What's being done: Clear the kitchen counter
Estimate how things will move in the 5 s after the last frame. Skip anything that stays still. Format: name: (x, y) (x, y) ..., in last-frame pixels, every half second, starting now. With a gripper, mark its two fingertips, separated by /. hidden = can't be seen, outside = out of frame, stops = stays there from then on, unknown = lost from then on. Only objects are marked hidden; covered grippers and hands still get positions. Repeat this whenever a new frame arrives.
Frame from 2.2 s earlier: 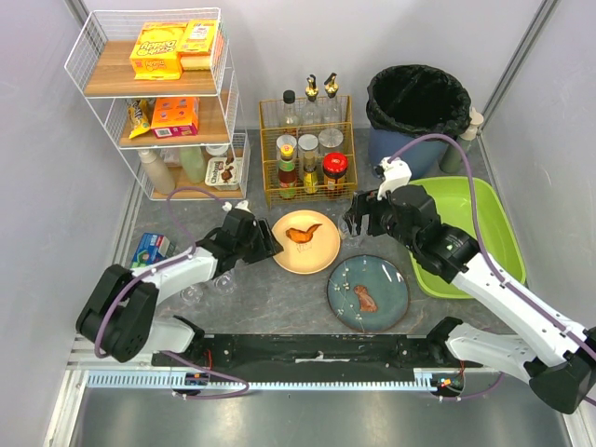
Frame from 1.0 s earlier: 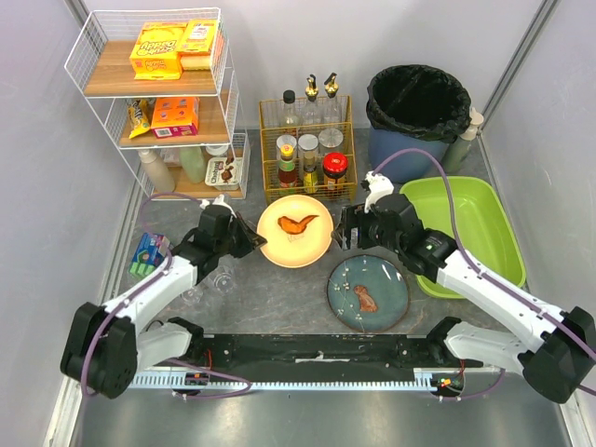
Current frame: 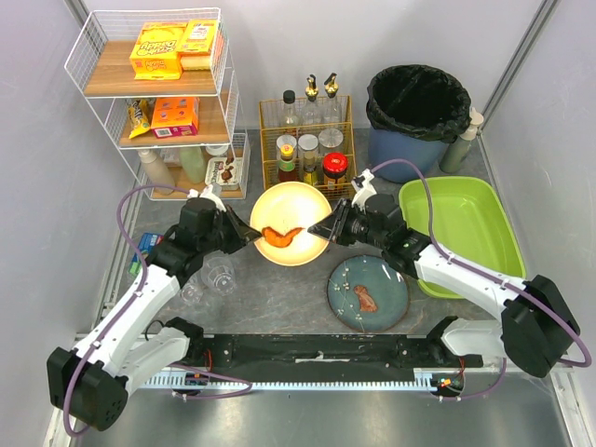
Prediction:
orange plate: (292, 223) (290, 208) (293, 187) (360, 118) (392, 97) (424, 78) (436, 67) (453, 64) (473, 86) (466, 138) (457, 192)
orange chicken wing: (281, 237) (281, 237) (281, 216) (335, 143) (369, 125) (401, 109) (416, 102) hidden hidden hidden hidden
robot's left gripper: (259, 235)/(259, 234) (239, 220)/(257, 212) (213, 212)/(234, 204) (203, 216)/(225, 209) (209, 217)/(231, 209) (219, 214)/(241, 207) (223, 213)/(244, 206) (223, 213)/(244, 207) (223, 214)/(249, 208) (225, 214)/(253, 211) (232, 221)/(259, 218)
robot's right gripper: (310, 230)/(313, 231) (309, 216)/(312, 217) (313, 197)/(315, 199) (371, 138)/(373, 141) (441, 107)/(442, 111) (466, 81)/(470, 84) (449, 77)/(454, 78) (472, 76)/(477, 77) (488, 102)/(494, 104) (460, 182)/(465, 185) (474, 220)/(478, 223)

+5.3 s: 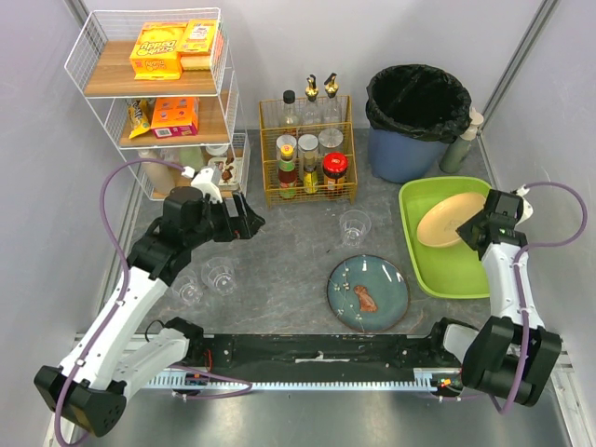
orange plate: (452, 220) (443, 219) (436, 219) stops
teal plate: (368, 293) (368, 293) (368, 293) (368, 293) (368, 293) (368, 293) (368, 293) (364, 295) (351, 284) (336, 238) (333, 215)
brown meat piece: (366, 299) (366, 299) (366, 299) (366, 299) (366, 299) (366, 299) (366, 299) (362, 300) (348, 289) (335, 244) (333, 222)
robot's left gripper: (235, 222)/(263, 221) (243, 225)/(269, 223) (244, 225)/(270, 222) (255, 230)/(279, 227) (289, 268)/(310, 269) (314, 285)/(330, 284) (330, 282)/(339, 281) (342, 279)/(342, 279) (320, 274)/(320, 274) (301, 227)/(301, 227) (294, 199)/(294, 199)
robot's right gripper: (462, 232)/(465, 235) (449, 225)/(452, 229) (439, 229)/(453, 247) (449, 230)/(471, 250) (454, 207)/(478, 224) (444, 201)/(466, 217) (450, 180)/(472, 195) (447, 180)/(467, 195) (442, 181)/(462, 196) (406, 182)/(422, 192) (349, 198)/(363, 199)

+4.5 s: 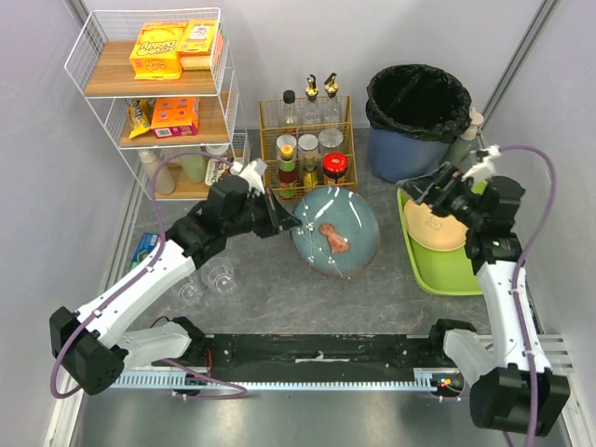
teal plate: (335, 232) (333, 213) (332, 197) (333, 188) (368, 128) (420, 91) (432, 87) (439, 84) (454, 81) (481, 123) (454, 205)
brown meat piece: (334, 238) (333, 220) (331, 207) (328, 207) (356, 146) (404, 106) (409, 110) hidden hidden hidden hidden
robot's left gripper: (300, 222)/(300, 222) (294, 199)/(294, 199) (293, 193)/(293, 193) (273, 192)/(294, 182) (239, 188)/(264, 182) (239, 193)/(267, 189) (243, 201)/(270, 196) (245, 204)/(272, 200) (245, 206)/(272, 202) (249, 212)/(276, 210) (239, 227)/(266, 228)
robot's right gripper: (399, 183)/(415, 192) (346, 199)/(360, 201) (352, 194)/(352, 194) (355, 188)/(355, 189) (384, 137)/(384, 138) (445, 97)/(445, 97) (465, 91)/(465, 92) (445, 89)/(445, 89) (474, 77)/(475, 77) (511, 131)/(511, 132) (478, 212)/(478, 212)

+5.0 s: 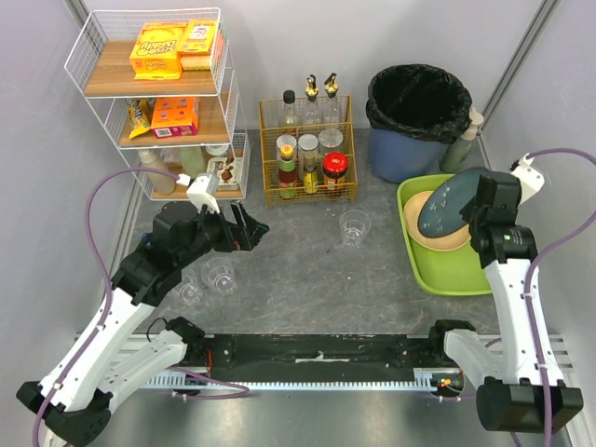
teal plate: (454, 202) (451, 222) (446, 223) (443, 222) (443, 224) (444, 227) (441, 223) stops
robot's left gripper: (239, 226)/(267, 227) (243, 237)/(269, 239) (245, 236)/(271, 238) (245, 236)/(271, 238) (245, 236)/(271, 238) (245, 237)/(271, 238) (245, 236)/(271, 238) (246, 237)/(272, 238) (263, 238)/(289, 239) (311, 238)/(335, 234) (326, 235)/(350, 229)
robot's right gripper: (478, 207)/(478, 207) (467, 233)/(468, 234) (462, 233)/(462, 234) (456, 230)/(457, 232) (459, 216)/(469, 240) (460, 226)/(476, 252) (462, 229)/(478, 249) (464, 214)/(481, 233) (432, 191)/(455, 206) (419, 204)/(441, 217) (419, 206)/(441, 219)

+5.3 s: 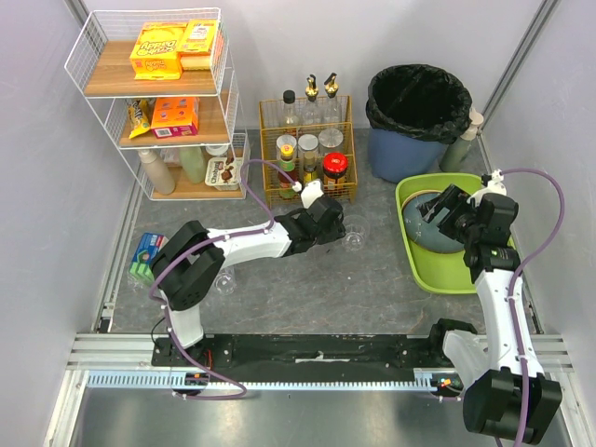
clear glass: (354, 232) (349, 237) (361, 216) (366, 205) (379, 188) (392, 172) (394, 161) (393, 168) (388, 169) (414, 193) hidden
robot's left gripper: (331, 232)/(343, 229) (334, 235)/(334, 235) (347, 214)/(347, 214) (352, 197)/(352, 197) (366, 180)/(366, 180) (380, 163)/(380, 163) (382, 151)/(382, 151) (383, 160)/(383, 160) (362, 165)/(374, 164) (260, 193)/(285, 191) (241, 212)/(268, 212)
robot's right gripper: (419, 206)/(441, 219) (415, 212)/(439, 225) (400, 205)/(419, 210) (398, 189)/(406, 186) (396, 182)/(396, 180) (404, 171)/(391, 172) (409, 173)/(392, 173) (406, 170)/(393, 172) (394, 167)/(390, 172) (402, 178)/(419, 189) (463, 214)/(487, 230)

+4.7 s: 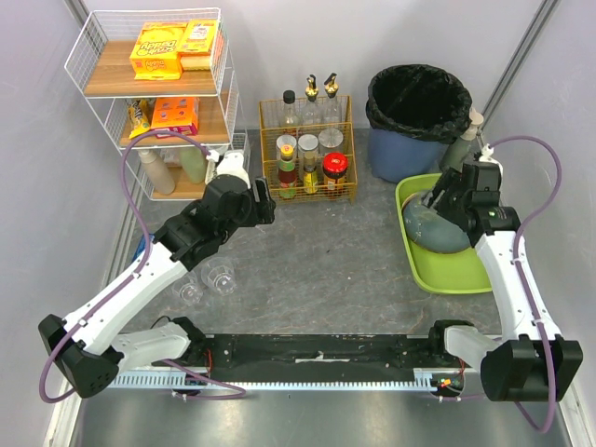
clear glass: (435, 210) hidden (484, 253) (484, 260) (488, 257) (488, 257) (488, 257) hidden hidden hidden hidden
clear glass: (220, 276) (220, 276) (220, 276) (220, 276) (220, 276) (220, 276) (220, 276) (229, 271) (280, 224) (309, 204) (336, 188)
robot's left gripper: (247, 205)/(273, 204) (242, 216)/(268, 217) (242, 223)/(269, 224) (236, 231)/(264, 233) (217, 239)/(247, 238) (217, 265)/(243, 263) (231, 271)/(244, 270) (240, 265)/(240, 265) (284, 217)/(284, 217) (328, 186)/(328, 186) (345, 174)/(345, 174)
robot's right gripper: (427, 199)/(449, 211) (479, 232)/(501, 249) (478, 251)/(496, 270) (477, 247)/(498, 268) (478, 221)/(504, 245) (423, 199)/(452, 212) (417, 198)/(445, 210) (413, 193)/(441, 201) (390, 191)/(408, 198) (369, 183)/(376, 187) (353, 185)/(355, 188)

